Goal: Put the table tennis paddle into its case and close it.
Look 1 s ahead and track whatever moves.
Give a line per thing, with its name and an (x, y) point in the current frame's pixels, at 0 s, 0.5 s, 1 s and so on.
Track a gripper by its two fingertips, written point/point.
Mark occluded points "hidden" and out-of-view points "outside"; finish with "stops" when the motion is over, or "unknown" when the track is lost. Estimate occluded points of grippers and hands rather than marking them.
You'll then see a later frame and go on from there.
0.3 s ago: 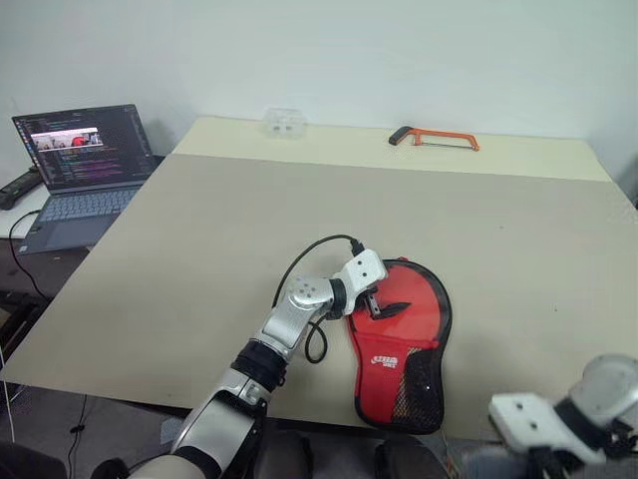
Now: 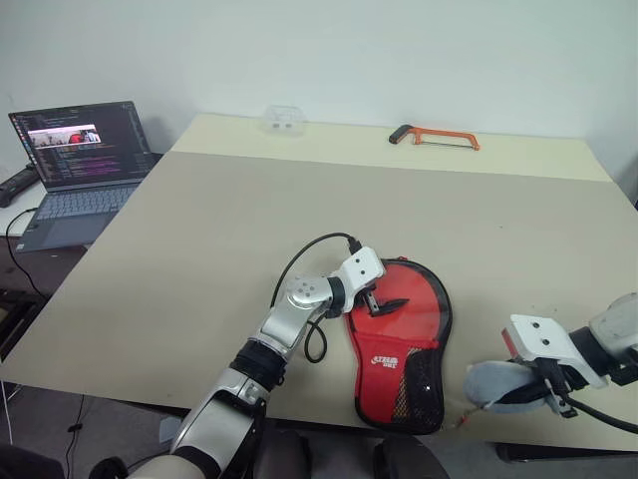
blue-gray plush whale keychain: (510, 386) (511, 353) (515, 356)
left gripper: (410, 300)/(408, 298) (367, 294)/(355, 252) (233, 255)/(223, 205)
right gripper: (494, 402)/(493, 369) (511, 379)/(497, 325) (578, 320)/(575, 277)

